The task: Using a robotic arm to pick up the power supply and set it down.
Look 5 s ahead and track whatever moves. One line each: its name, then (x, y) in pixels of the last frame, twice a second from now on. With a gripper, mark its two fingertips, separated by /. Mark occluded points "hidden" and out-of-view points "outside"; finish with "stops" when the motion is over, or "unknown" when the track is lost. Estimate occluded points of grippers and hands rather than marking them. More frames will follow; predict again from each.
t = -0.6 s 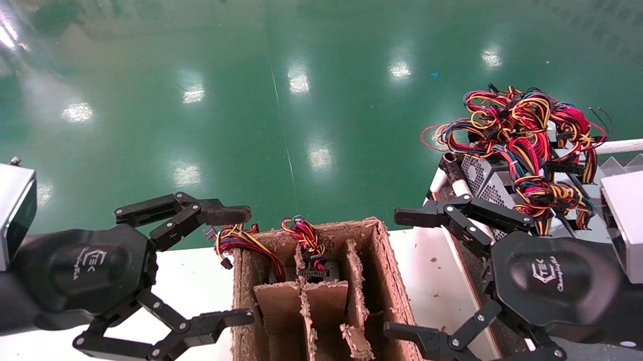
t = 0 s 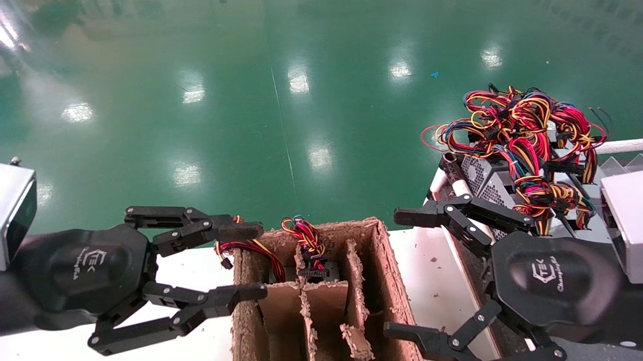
gray power supply with colored cables: (320, 275) (320, 275) (320, 275) (320, 275) (320, 275) (320, 275) (320, 275) (322, 271) (348, 225) (464, 105) (625, 91)
robot's left gripper: (262, 300)/(259, 227) (268, 274)/(267, 248) (269, 264)/(268, 257) (268, 270)/(267, 251) (265, 292)/(262, 233) (254, 316)/(251, 217) (249, 324)/(247, 212) stops
robot's right gripper: (408, 332)/(409, 243) (408, 332)/(409, 243) (396, 316)/(402, 240) (363, 269)/(379, 221) (328, 256)/(345, 217) (304, 254)/(319, 224) (302, 249)/(310, 233) (307, 234)/(310, 229) (350, 155)/(352, 151) outside outside

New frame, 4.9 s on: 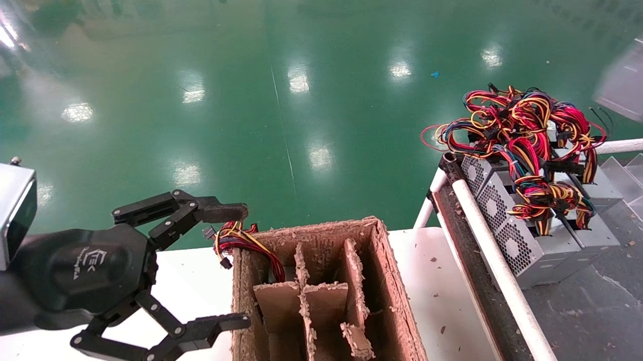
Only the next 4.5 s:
gray power supply with colored cables: (626, 81) (624, 131) (621, 181) (619, 231) (614, 227) (608, 223) (603, 224) stops
robot's right gripper: outside outside outside outside outside outside outside (609, 145)/(637, 117) (535, 178)/(556, 135) (463, 238)/(474, 178)

